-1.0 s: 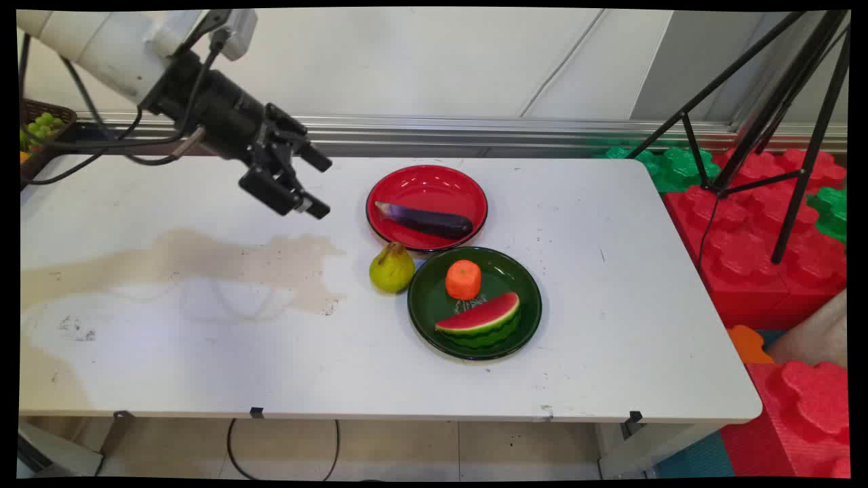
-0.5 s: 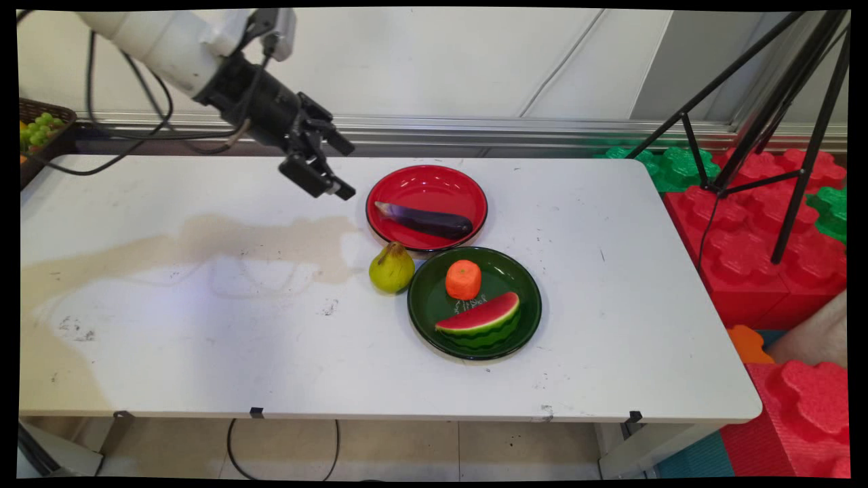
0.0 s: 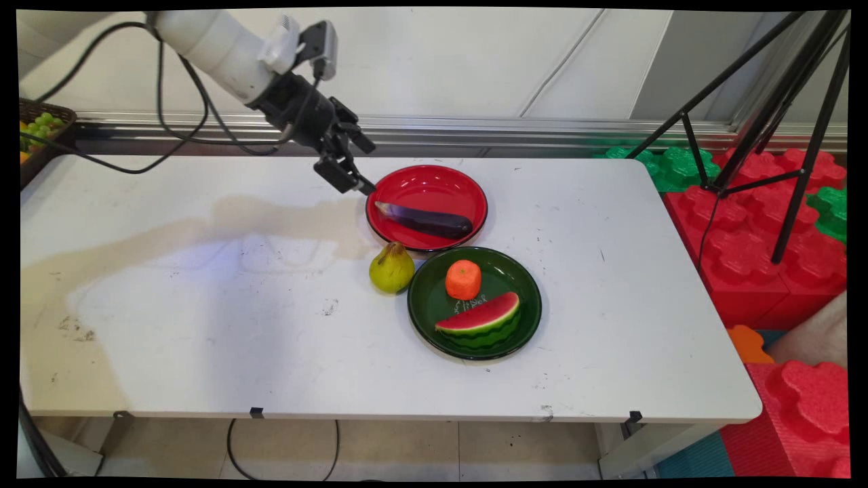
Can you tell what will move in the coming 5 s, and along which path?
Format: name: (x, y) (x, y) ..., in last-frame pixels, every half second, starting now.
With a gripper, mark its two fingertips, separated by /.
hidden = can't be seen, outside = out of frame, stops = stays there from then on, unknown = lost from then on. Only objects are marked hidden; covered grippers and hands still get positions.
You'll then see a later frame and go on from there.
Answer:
purple eggplant: (426, 220) (426, 220) (426, 220) (426, 220) (426, 220) (427, 218) (418, 205) (408, 191) (384, 180) (343, 185) (299, 201)
robot gripper: (372, 191)/(373, 148) (385, 204)/(388, 162) (396, 219)/(400, 180) (407, 232)/(412, 196) (414, 235)/(420, 201) (418, 227)/(420, 208) (408, 215)/(411, 197) (398, 202)/(401, 184) (375, 191)/(377, 173) (337, 197)/(338, 178) (295, 213)/(295, 194)

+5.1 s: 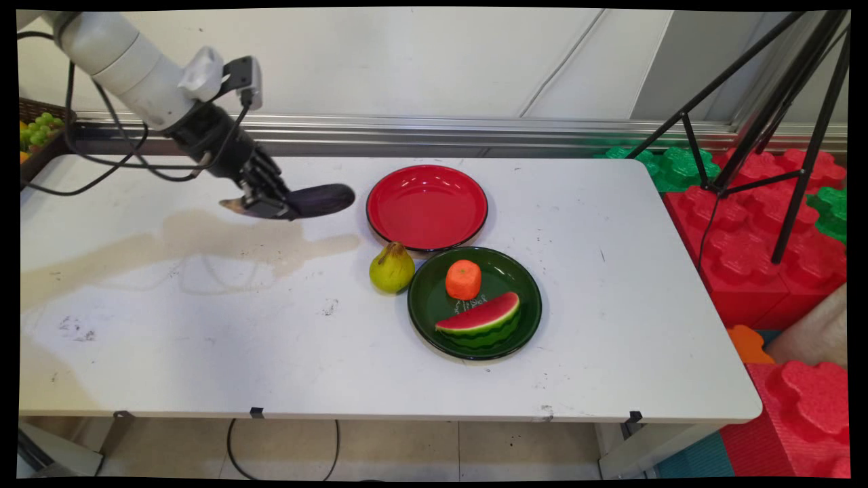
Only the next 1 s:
purple eggplant: (293, 203) (277, 225) (278, 245)
robot gripper: (289, 216)/(289, 197) (273, 236)/(273, 217) (275, 256)/(275, 237)

